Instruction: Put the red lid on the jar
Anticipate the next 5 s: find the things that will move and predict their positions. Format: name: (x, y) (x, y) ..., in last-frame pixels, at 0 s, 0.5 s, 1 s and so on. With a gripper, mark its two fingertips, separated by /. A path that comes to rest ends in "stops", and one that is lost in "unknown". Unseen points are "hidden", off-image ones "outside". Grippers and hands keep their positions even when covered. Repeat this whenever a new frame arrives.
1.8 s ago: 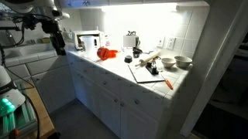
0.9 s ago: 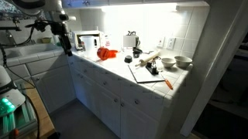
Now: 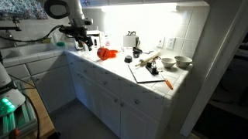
red lid: (103, 53) (103, 53) (103, 53) (103, 53) (103, 53) (104, 54) (105, 53) (105, 48) (101, 38) (95, 30) (91, 28)
gripper: (90, 53)/(81, 49) (93, 54)/(84, 50) (96, 58)/(90, 52) (100, 54)/(94, 49) (102, 53)/(96, 49) (104, 55)/(97, 51) (105, 55)/(100, 54) (107, 50)/(102, 49) (102, 38)/(96, 37) (96, 29)/(90, 28) (91, 26)/(85, 26)

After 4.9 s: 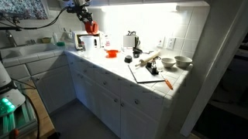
red lid: (91, 27) (90, 28) (88, 29) (87, 30) (86, 32) (86, 32) stops
gripper: (92, 26)/(86, 26) (90, 26)/(84, 27) (89, 26)/(83, 29) (85, 28)/(80, 31) (85, 28)/(80, 32) (85, 29)/(80, 33) (85, 29)/(80, 33) (85, 30)/(81, 34) (85, 30)/(80, 35) (84, 28)/(78, 35) (84, 27)/(78, 34)

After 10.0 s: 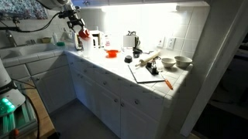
gripper: (83, 32)/(74, 33) (82, 32)/(73, 33) (81, 32)/(71, 31) (81, 32)/(71, 31) (80, 33)/(71, 32) (81, 33)/(71, 32) (80, 32)/(70, 31) (81, 30)/(71, 30) (84, 26)/(75, 26) (86, 30)/(78, 30) (86, 33)/(80, 33)

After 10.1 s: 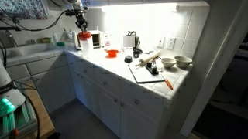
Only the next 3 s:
gripper: (85, 34)/(83, 34) (85, 34)/(83, 34) (86, 35)/(83, 35) (87, 35)/(84, 35) (89, 34)/(82, 34) (88, 31)/(81, 31) (86, 30)/(79, 29)

